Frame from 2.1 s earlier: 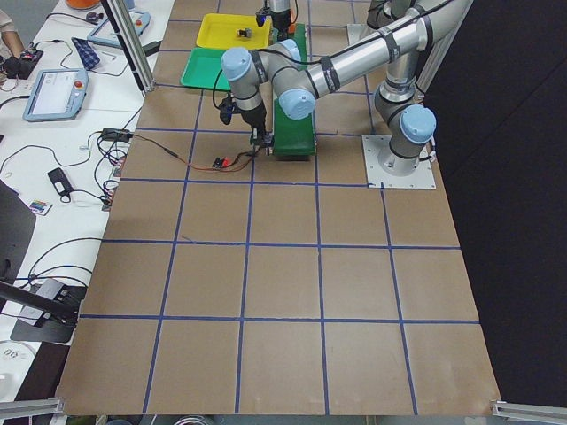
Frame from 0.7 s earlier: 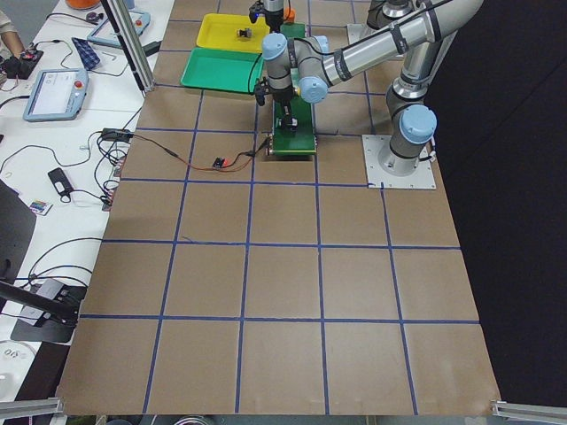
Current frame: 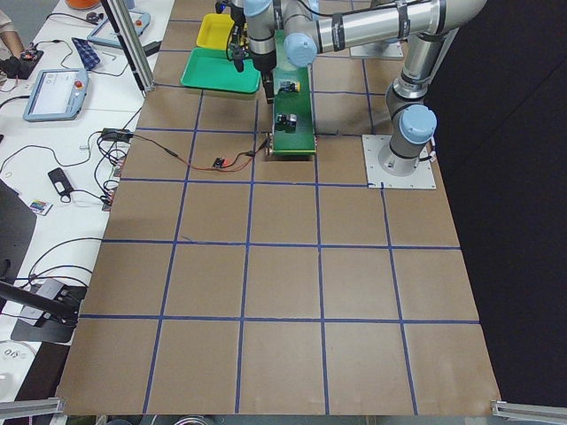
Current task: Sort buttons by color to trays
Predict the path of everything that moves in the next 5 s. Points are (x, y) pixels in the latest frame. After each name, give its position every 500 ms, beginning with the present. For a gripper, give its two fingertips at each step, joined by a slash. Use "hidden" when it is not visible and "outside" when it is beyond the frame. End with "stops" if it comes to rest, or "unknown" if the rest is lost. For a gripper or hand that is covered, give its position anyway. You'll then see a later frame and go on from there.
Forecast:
green-capped black push button: (285, 121) (285, 117) (285, 112) (285, 109) (285, 106) (285, 103) (285, 99) (285, 96) (285, 94) (285, 91) (284, 88)
yellow-capped black push button: (290, 87) (289, 84) (289, 82) (289, 79) (289, 76) (288, 72) (287, 68) (285, 64) (270, 55) (253, 45) (241, 40)
robot's left gripper: (270, 101)/(267, 84) (258, 71)/(255, 53) (263, 72)/(260, 54) stops
robot's right gripper: (237, 51)/(239, 47) (235, 49)/(240, 40) (258, 34)/(264, 24) (272, 45)/(278, 36) (281, 68)/(284, 57) (283, 73)/(286, 62) (283, 74)/(285, 65) (279, 66)/(281, 61) (255, 40)/(258, 35) (240, 32)/(241, 27) (239, 30)/(243, 20)

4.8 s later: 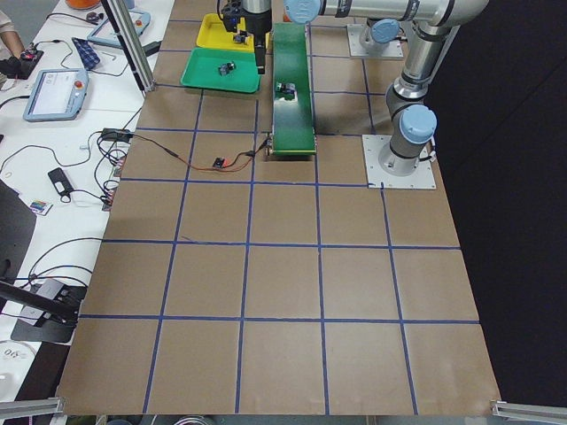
green-capped black push button: (284, 89) (284, 86) (284, 84) (284, 82) (284, 79) (284, 77) (284, 75) (284, 72) (267, 62) (246, 50) (231, 44)
robot's right gripper: (238, 33)/(241, 25) (251, 18)/(255, 7) (273, 18)/(277, 8) (275, 30)/(279, 19) (278, 44)/(280, 32) (284, 64)/(287, 52) (289, 75)/(292, 63) (290, 76)/(292, 66) (285, 70)/(287, 64) (251, 48)/(254, 43) (232, 52)/(235, 47)

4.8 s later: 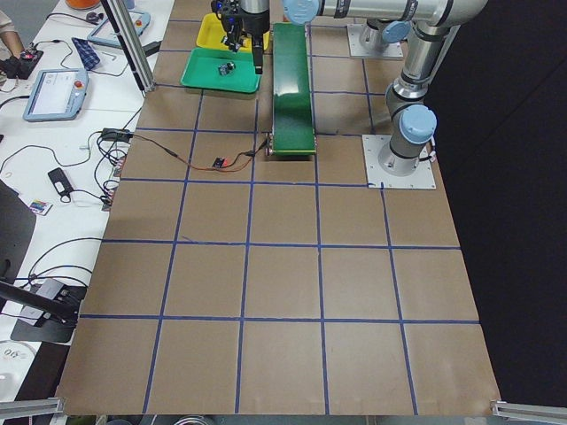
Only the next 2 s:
green-capped black push button: (232, 42) (230, 48) (228, 53) stops
robot's right gripper: (235, 50)/(238, 46) (230, 48)/(236, 38) (251, 28)/(258, 16) (270, 12)/(274, 1) (276, 2)/outside

